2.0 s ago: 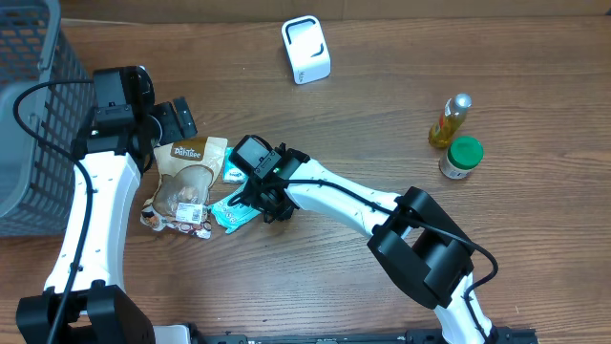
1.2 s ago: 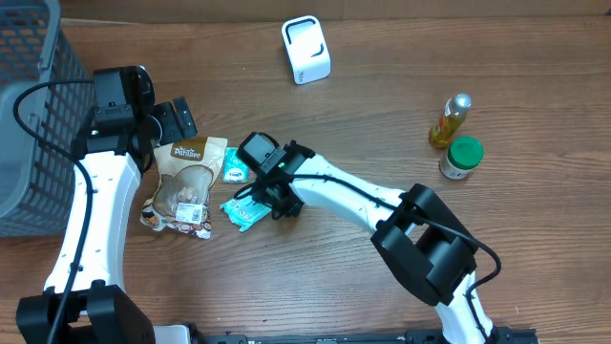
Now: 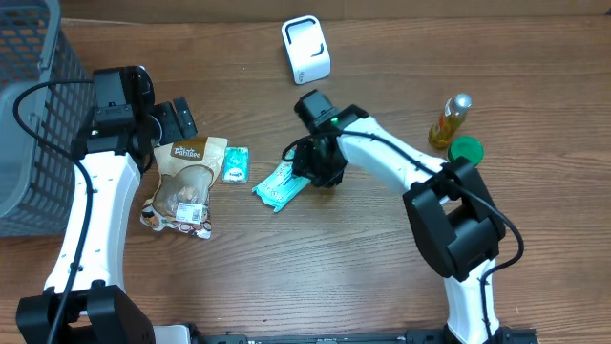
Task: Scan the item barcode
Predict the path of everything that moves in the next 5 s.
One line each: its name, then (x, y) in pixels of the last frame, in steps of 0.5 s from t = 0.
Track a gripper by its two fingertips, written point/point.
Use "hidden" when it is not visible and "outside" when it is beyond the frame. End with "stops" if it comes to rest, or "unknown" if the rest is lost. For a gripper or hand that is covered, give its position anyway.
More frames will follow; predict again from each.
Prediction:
robot's right gripper: (298, 176)/(314, 181) (291, 177)/(315, 184) (286, 180)/(312, 190) (290, 182)/(308, 191) (293, 184)/(303, 190) (297, 187)/(301, 189) (298, 188)/(300, 189) (299, 188)/(299, 188) (299, 188)/(299, 188) (300, 186)/(300, 186) (302, 183)/(302, 183)

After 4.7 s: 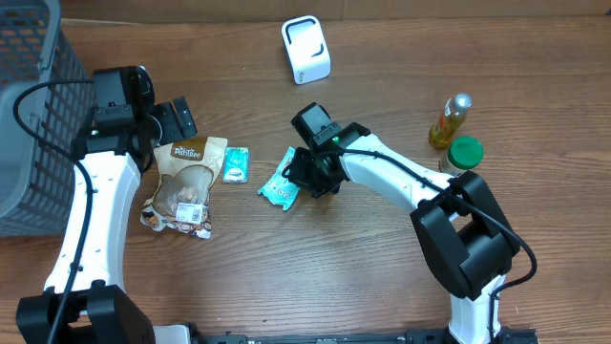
robot's left gripper: (140, 131)/(186, 116) (140, 131)/(186, 116) (140, 131)/(186, 116) (140, 131)/(186, 116) (150, 134)/(195, 119) (223, 140)/(260, 135) (281, 168)/(281, 168) (284, 182)/(285, 182) (284, 184)/(284, 184) (275, 192)/(275, 192) (275, 186)/(276, 186)
robot's right gripper: (300, 184)/(300, 184) (310, 169)/(310, 169) (315, 160)/(321, 160) (301, 171)/(316, 172) (314, 160)/(336, 162) (318, 154)/(342, 156) stops

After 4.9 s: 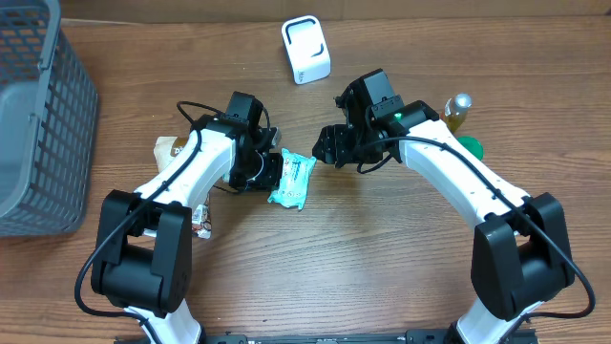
robot's left gripper: (276, 186)/(276, 186) (278, 188)/(278, 188) (275, 187)/(275, 187) (275, 192)/(276, 192) (276, 192)/(277, 192) (276, 192)/(277, 192) (276, 192)/(277, 192) (275, 192)/(278, 192) (272, 186)/(272, 186) (235, 143)/(248, 142) (176, 144)/(215, 133)
robot's right gripper: (317, 154)/(343, 153) (316, 152)/(342, 151) (315, 151)/(342, 150) (308, 159)/(333, 159) (295, 164)/(316, 165) (295, 166)/(312, 167) (296, 168)/(304, 169) (298, 168)/(301, 168) (298, 168)/(300, 168) (299, 168)/(300, 168) (306, 167)/(307, 167)

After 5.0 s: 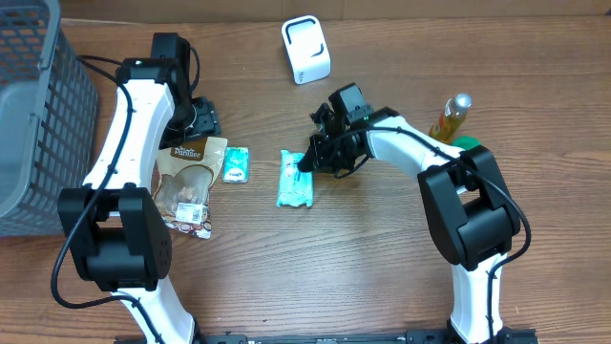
teal wipes packet: (296, 179) (309, 170) (322, 161) (323, 169) (329, 179) (331, 182) (326, 182) (325, 182) stops
robot's right gripper: (305, 168)/(305, 168) (348, 139)/(348, 139) (335, 150)/(336, 150) (314, 172)/(325, 164) (302, 178)/(325, 165) (329, 175)/(330, 174) (320, 182)/(322, 182) (319, 176)/(323, 175) (325, 198)/(325, 198) (313, 193)/(313, 193) (346, 149)/(369, 153)

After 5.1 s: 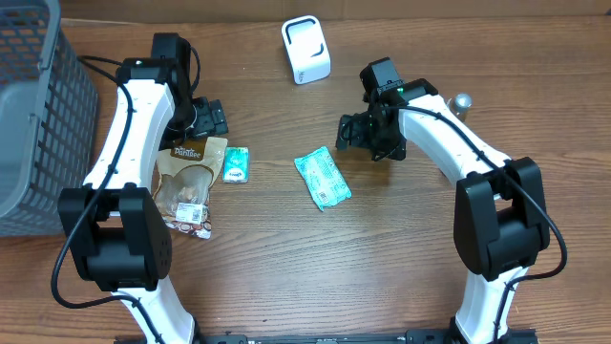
teal wipes packet: (323, 178) (323, 178) (323, 178) (323, 178) (323, 178) (323, 178) (323, 178) (313, 179) (299, 179) stops
robot's right gripper: (339, 145)/(379, 152) (335, 134)/(376, 141) (336, 134)/(376, 141) (336, 134)/(376, 141) (335, 133)/(375, 139) (342, 155)/(378, 161) (343, 166)/(377, 172) (332, 182)/(354, 184) (281, 201)/(306, 200) (285, 193)/(316, 190) (324, 159)/(356, 161)

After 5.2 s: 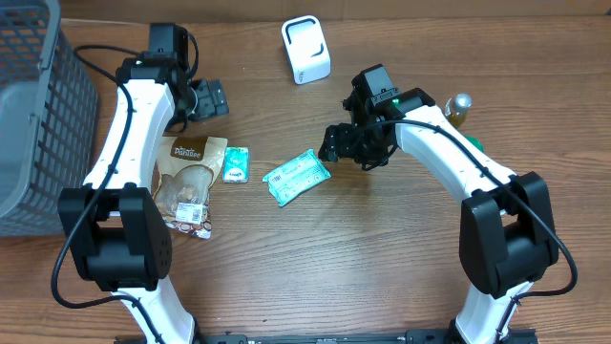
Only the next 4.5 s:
robot's left gripper: (176, 120)/(219, 107) (239, 129)/(239, 129) (274, 163)/(275, 163) (274, 176)/(275, 176) stops
robot's right gripper: (323, 157)/(355, 159) (323, 157)/(355, 159) (326, 161)/(356, 164) (323, 156)/(352, 159) (328, 162)/(357, 165) (315, 169)/(337, 174) (304, 169)/(319, 176) (304, 172)/(311, 176) stops

